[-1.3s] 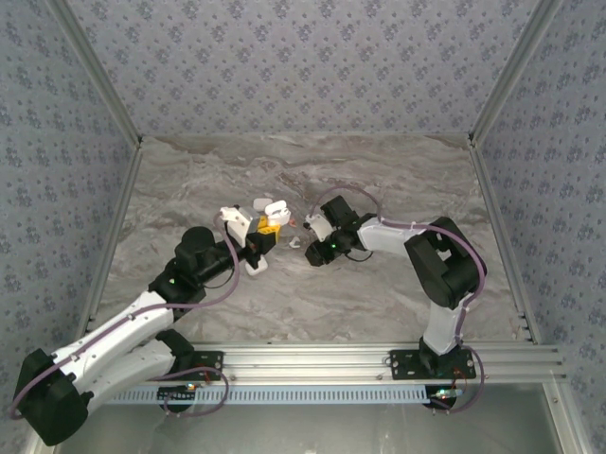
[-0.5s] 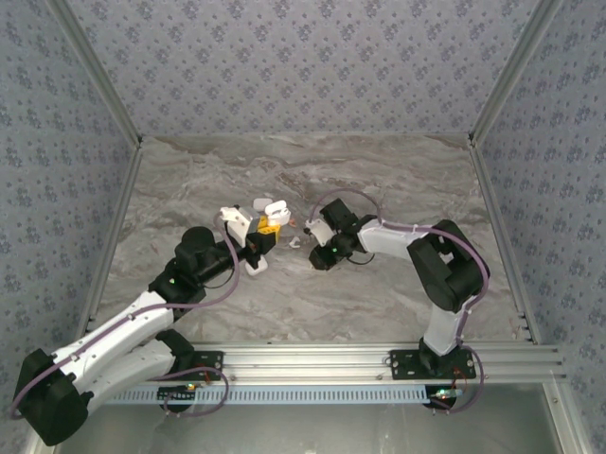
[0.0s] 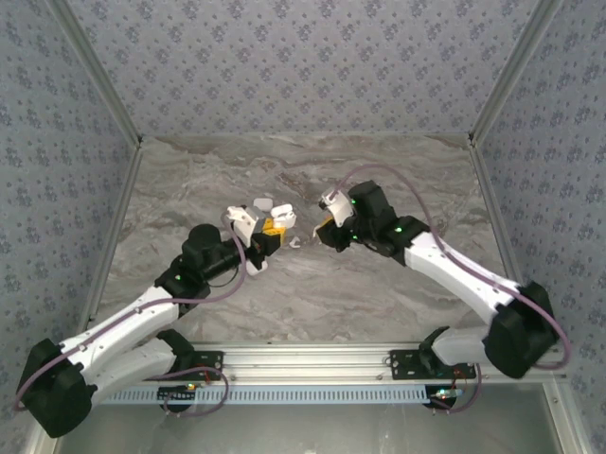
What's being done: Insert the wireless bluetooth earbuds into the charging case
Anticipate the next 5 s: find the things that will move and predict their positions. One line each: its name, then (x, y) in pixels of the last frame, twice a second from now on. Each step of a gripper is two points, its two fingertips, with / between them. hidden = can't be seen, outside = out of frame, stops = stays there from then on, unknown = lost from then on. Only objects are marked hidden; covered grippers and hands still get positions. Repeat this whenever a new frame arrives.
white charging case: (283, 217) (289, 218) (294, 220) (300, 222) (302, 220) (301, 218) (287, 213) (273, 209) (249, 203) (238, 202) (241, 202)
robot's left gripper: (280, 225)/(283, 228) (294, 229)/(297, 233) (297, 232)/(300, 236) (298, 232)/(301, 236) (299, 227)/(302, 231) (301, 229)/(304, 233) (302, 230)/(304, 234) (285, 220)/(288, 223) (241, 204)/(245, 203) (237, 211)/(240, 210) (236, 207)/(243, 204)
robot's right gripper: (318, 231)/(322, 227) (309, 216)/(313, 211) (298, 220)/(302, 214) (297, 228)/(303, 216) (319, 209)/(341, 184) (298, 230)/(312, 212) (303, 235)/(316, 213) (323, 224)/(347, 203) (332, 222)/(359, 209) (332, 221)/(358, 208) (328, 226)/(354, 212)

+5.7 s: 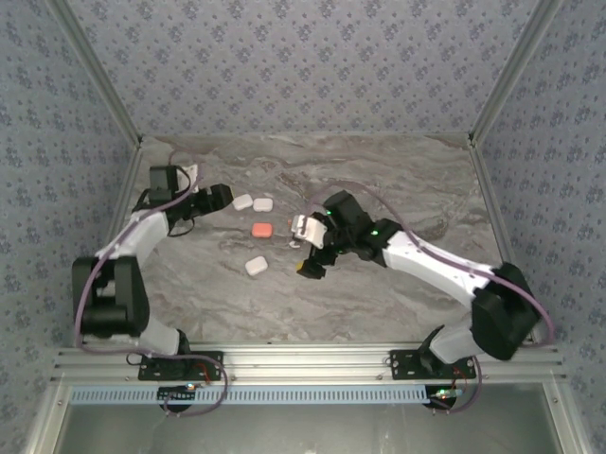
white charging case: (256, 266) (256, 266) (256, 266) (261, 258) (288, 224) (296, 212) (297, 211) (300, 214) (303, 217) stops
robot's left gripper: (213, 202)/(231, 195) (192, 218)/(217, 207) (180, 234)/(206, 219) (186, 233)/(210, 219) (246, 214)/(264, 214) (291, 219)/(302, 223) (298, 218)/(303, 219) (297, 215)/(299, 216) (302, 223)/(304, 227) stops
robot's right gripper: (298, 265)/(306, 231) (276, 272)/(269, 241) (263, 272)/(256, 252) (267, 267)/(264, 255) (298, 227)/(300, 213) (301, 221)/(305, 206) (302, 222)/(306, 206) (303, 229)/(313, 199) (320, 219)/(337, 189) (315, 220)/(331, 193) (313, 210)/(330, 185)

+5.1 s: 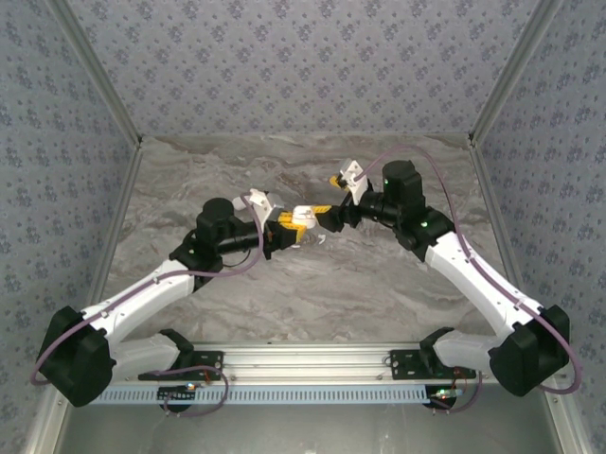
white charging case: (304, 217) (288, 217) (276, 218) stops
robot's left gripper: (302, 222)/(304, 227) (292, 225)/(295, 230) (273, 225)/(277, 229) stops
robot's right gripper: (314, 208)/(331, 183) (328, 197)/(350, 178) (327, 226)/(344, 224) (317, 231)/(331, 230) (318, 235)/(327, 234) (317, 236)/(325, 234) (318, 236)/(326, 235) (318, 238)/(327, 236) (323, 242)/(332, 239) (320, 240)/(332, 236) (317, 239)/(328, 235)

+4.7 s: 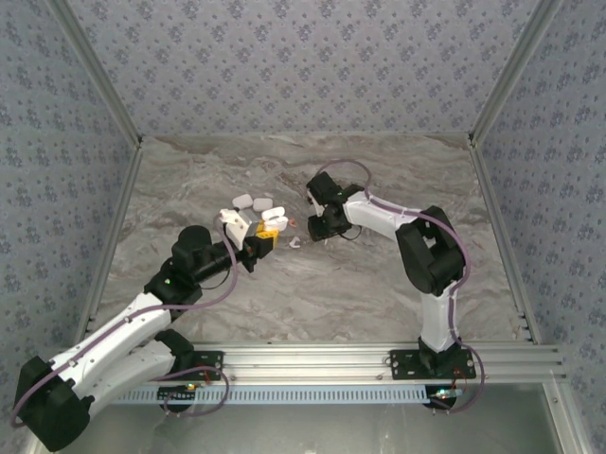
white charging case: (275, 219) (275, 219) (275, 219) (275, 219) (282, 218) (291, 218) (294, 218) stops
white earbud: (326, 239) hidden hidden hidden hidden (308, 201) (304, 205) stops
robot's left gripper: (273, 227)/(277, 231) (273, 227)/(276, 231) (273, 227)/(276, 231) (273, 227)/(276, 231) (280, 225)/(283, 229) (291, 226)/(294, 230) (294, 223)/(297, 227) stops
robot's right gripper: (317, 235)/(329, 231) (319, 239)/(328, 236) (320, 239)/(328, 236) (320, 239)/(327, 236) (324, 206)/(331, 204) (314, 201)/(321, 196) (303, 209)/(309, 204) stops

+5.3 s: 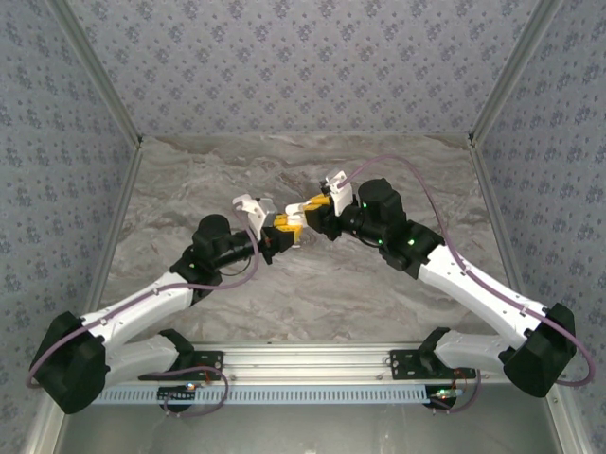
white charging case: (297, 216) (298, 214) (290, 214) (280, 215) (269, 216) (266, 217) stops
white earbud: (302, 209) (302, 213) (295, 215) (286, 215) (276, 216) (273, 218) stops
robot's left gripper: (297, 222)/(300, 226) (298, 220)/(301, 224) (298, 220)/(301, 224) (298, 217)/(301, 222) (271, 219)/(275, 224) (264, 225)/(268, 230) stops
robot's right gripper: (304, 209)/(310, 203) (305, 209)/(311, 203) (302, 213)/(312, 204) (316, 194)/(334, 182) (310, 220)/(325, 216) (285, 237)/(297, 231) (288, 246)/(300, 240) (288, 259)/(298, 253) (291, 255)/(302, 248) (286, 243)/(297, 235) (282, 247)/(292, 238)

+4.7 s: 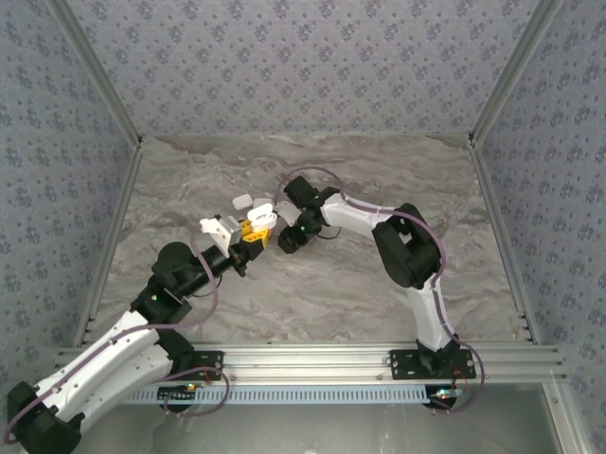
white charging case: (262, 218) (262, 218) (264, 219) (266, 219) (267, 219) (269, 219) (269, 219) (267, 219) (267, 219) (267, 219) (276, 218)
white earbud: (270, 219) (270, 219) (272, 219) (273, 219) (275, 219) (277, 220) (277, 220) (275, 220) (275, 219) (275, 219) (284, 219)
white earbud: hidden hidden hidden hidden hidden hidden hidden (337, 256) (337, 256) (337, 259) (330, 238)
robot's right gripper: (285, 247)/(295, 239) (283, 247)/(292, 238) (287, 249)/(294, 242) (289, 248)/(294, 244) (301, 243)/(306, 239) (337, 254)/(344, 254) (332, 254)/(347, 253) (330, 249)/(342, 244) (331, 254)/(341, 249) (334, 255)/(341, 252) (340, 247)/(345, 245)

